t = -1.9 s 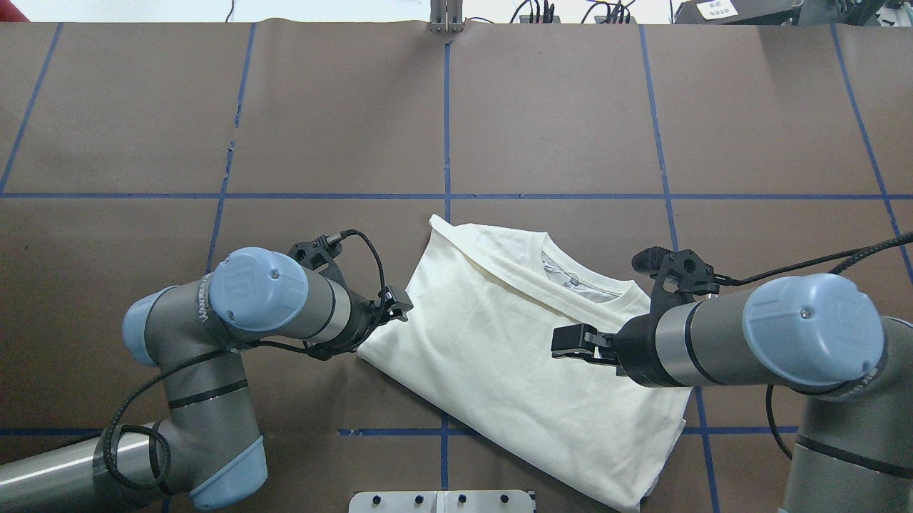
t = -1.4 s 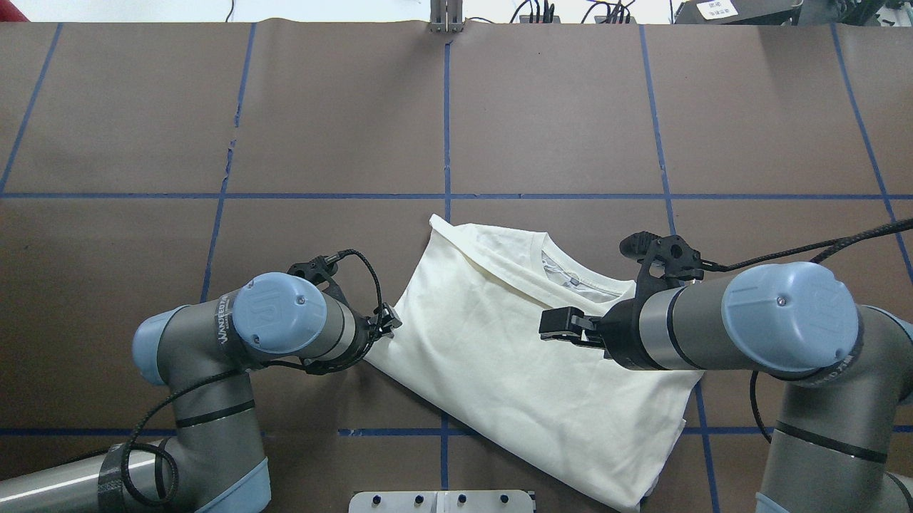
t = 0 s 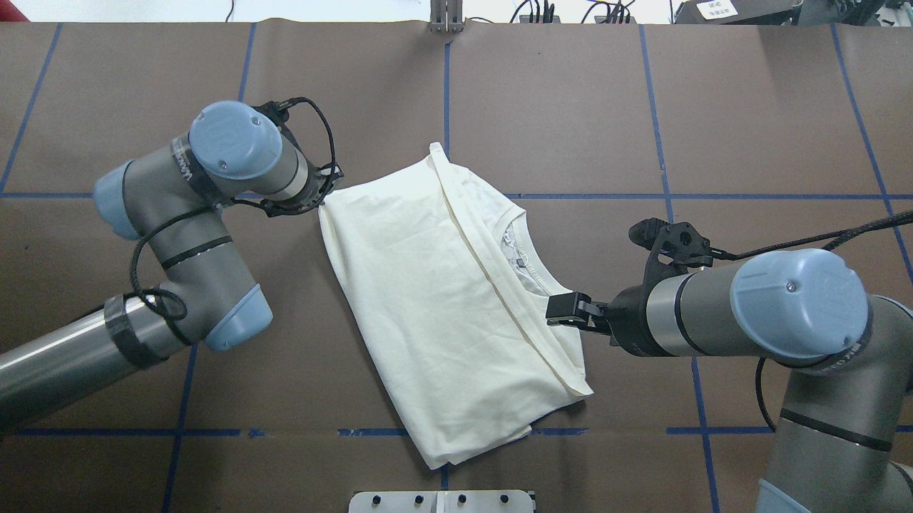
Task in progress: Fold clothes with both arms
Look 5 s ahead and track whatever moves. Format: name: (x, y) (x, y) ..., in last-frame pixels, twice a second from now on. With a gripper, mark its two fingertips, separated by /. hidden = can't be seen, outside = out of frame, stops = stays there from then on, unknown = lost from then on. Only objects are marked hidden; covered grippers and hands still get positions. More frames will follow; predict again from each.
cream white T-shirt: (448, 302) (437, 284) (426, 265) stops
robot's left gripper: (319, 201)/(320, 200) (357, 131)/(358, 130) (345, 119)/(367, 112) (297, 120)/(344, 110) (258, 149)/(312, 137) (236, 174)/(292, 162) (235, 176)/(290, 165) (235, 178)/(291, 166) (238, 180)/(293, 169) (248, 191)/(302, 180) (257, 200)/(312, 188)
robot's right gripper: (552, 318)/(609, 336) (555, 312)/(611, 331) (554, 310)/(610, 328) (519, 300)/(574, 314) (494, 299)/(552, 302) (460, 314)/(516, 314) (460, 346)/(514, 344) (472, 359)/(526, 356) (488, 361)/(542, 356) (519, 358)/(573, 352) (534, 324)/(591, 318)

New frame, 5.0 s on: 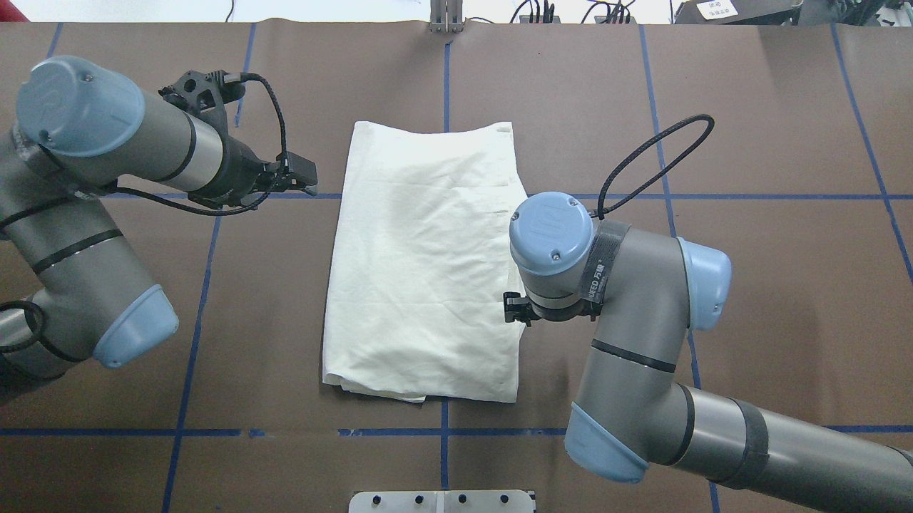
robot's left gripper: (259, 204)/(314, 191) (290, 308)/(341, 284) (311, 379)/(352, 355) (324, 380)/(348, 366) (339, 374)/(340, 373) (345, 377)/(346, 376) stops
robot's right gripper: (532, 321)/(589, 316) (504, 304)/(565, 300) (491, 305)/(552, 305) (489, 304)/(550, 305) (489, 306)/(549, 308) (464, 355)/(522, 370) (459, 374)/(511, 401) (466, 366)/(516, 393) (471, 355)/(520, 383) (475, 357)/(524, 385) (478, 359)/(526, 387)

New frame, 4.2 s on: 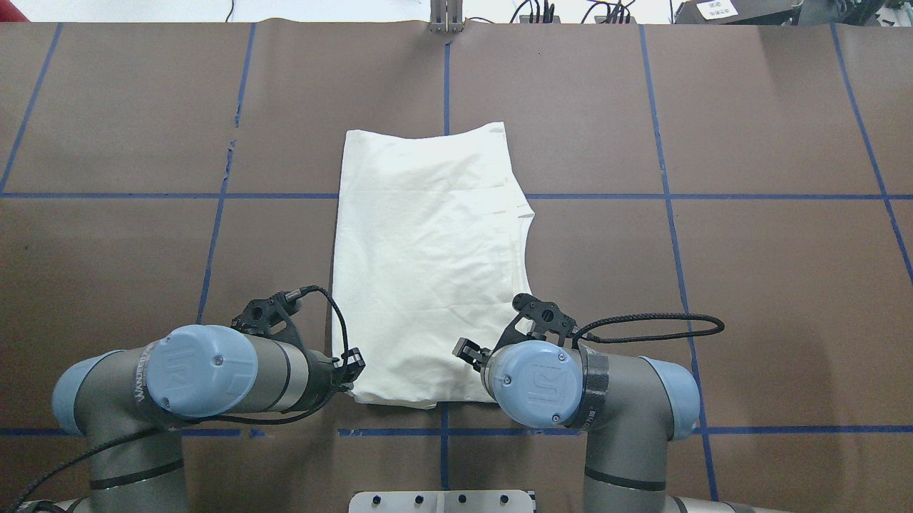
cream white T-shirt: (431, 266) (431, 266) (431, 266) (431, 266) (430, 271) (430, 275) (429, 284) (427, 307) (426, 288) (423, 248) (417, 220)
robot's left gripper: (347, 382)/(348, 382) (347, 382)/(348, 382) (348, 383)/(349, 382) (348, 383)/(349, 383) (348, 385)/(349, 385) (352, 386)/(353, 385) (365, 413)/(367, 412) (377, 456)/(379, 455) (369, 383)/(370, 382) (360, 237)/(361, 236) (333, 180)/(334, 180)
robot's right gripper: (474, 356)/(522, 383) (477, 358)/(525, 385) (479, 360)/(527, 387) (481, 362)/(523, 385) (494, 371)/(506, 378) (493, 368)/(494, 369) (509, 386)/(512, 387) (514, 414)/(517, 415) (497, 320)/(499, 321) (455, 203)/(457, 204) (460, 165)/(462, 166)

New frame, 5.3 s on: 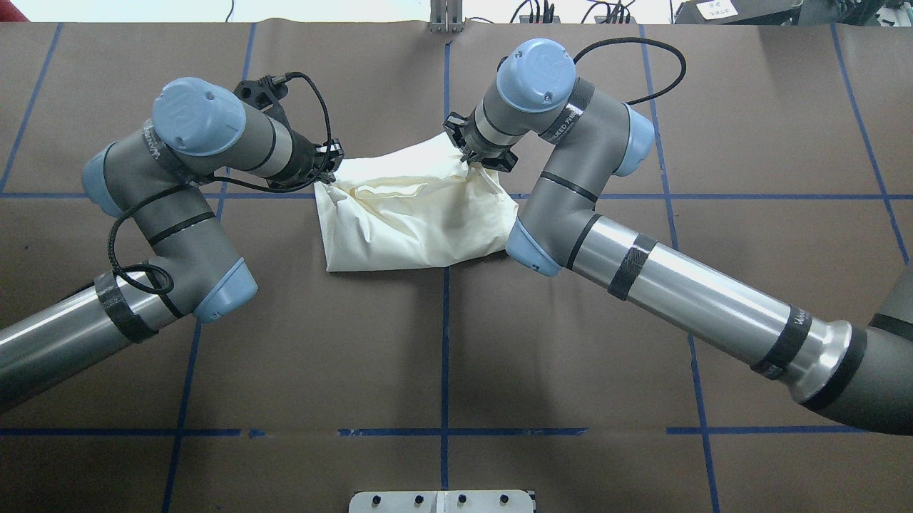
robot's left gripper: (329, 178)/(330, 177) (323, 168)/(325, 167) (316, 159)/(323, 155) (281, 148)/(321, 129) (324, 199)/(363, 173) (330, 211)/(365, 185) (325, 215)/(359, 189) (331, 217)/(366, 191) (345, 227)/(381, 203) (357, 261)/(394, 239) (369, 300)/(407, 280)
robot's right gripper: (466, 158)/(468, 159) (465, 145)/(466, 147) (464, 126)/(478, 136) (461, 98)/(502, 127) (467, 100)/(513, 125) (476, 94)/(523, 117) (479, 97)/(526, 119) (480, 97)/(527, 119) (481, 97)/(528, 119) (485, 90)/(532, 113) (483, 89)/(530, 113)

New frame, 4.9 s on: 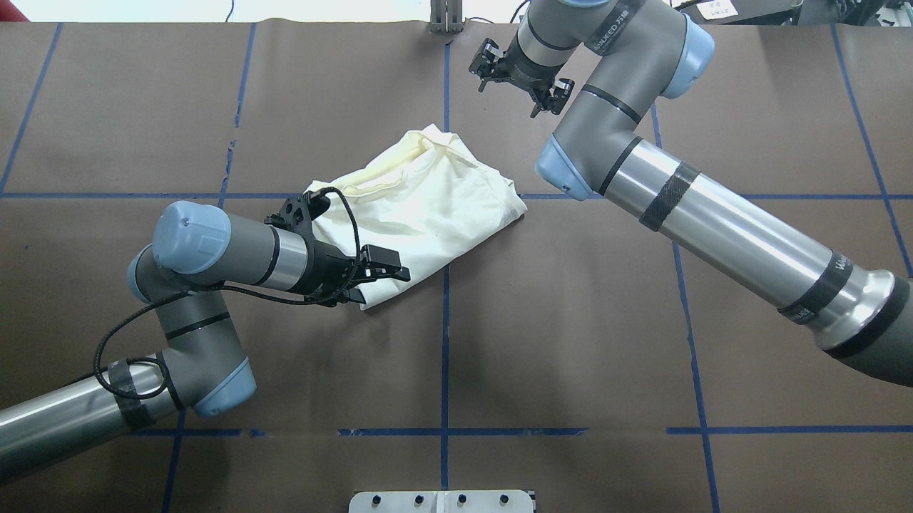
robot's left gripper: (368, 295)/(406, 275) (326, 271)/(365, 254) (235, 178)/(276, 164) (153, 123)/(196, 116) (132, 110)/(176, 103) (126, 108)/(171, 100) (118, 102)/(162, 93) (109, 95)/(154, 85) (102, 92)/(147, 82) (97, 88)/(142, 80) (8, 57)/(59, 63)
robot's right gripper: (484, 89)/(531, 112) (467, 105)/(516, 127) (447, 158)/(500, 167) (422, 200)/(472, 185) (395, 201)/(443, 183) (381, 195)/(427, 178) (357, 174)/(402, 157) (347, 169)/(393, 153) (348, 186)/(393, 171) (341, 163)/(389, 150) (438, 84)/(493, 74)

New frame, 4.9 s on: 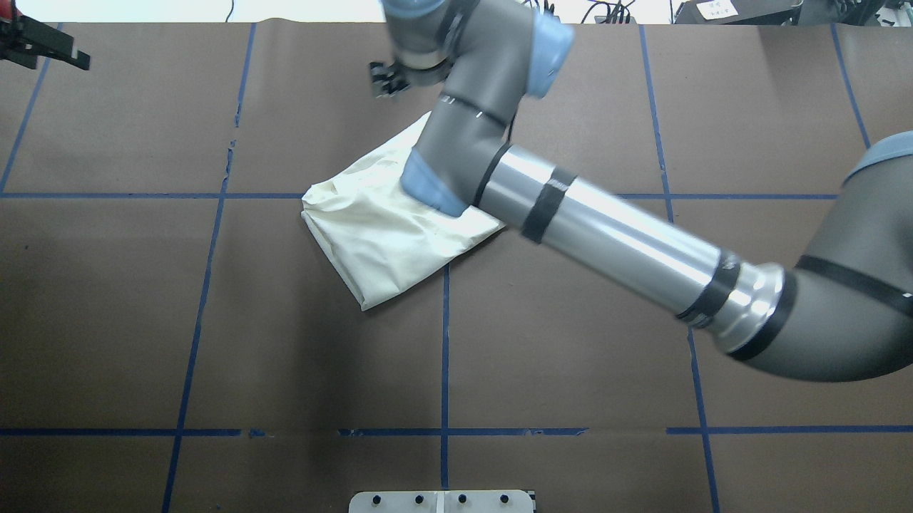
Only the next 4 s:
robot's left gripper: (34, 63)/(82, 65) outside outside outside outside outside outside stops
robot's right gripper: (404, 97)/(458, 88) (641, 43)/(698, 26) (834, 50)/(887, 44) (907, 118)/outside outside outside outside outside outside

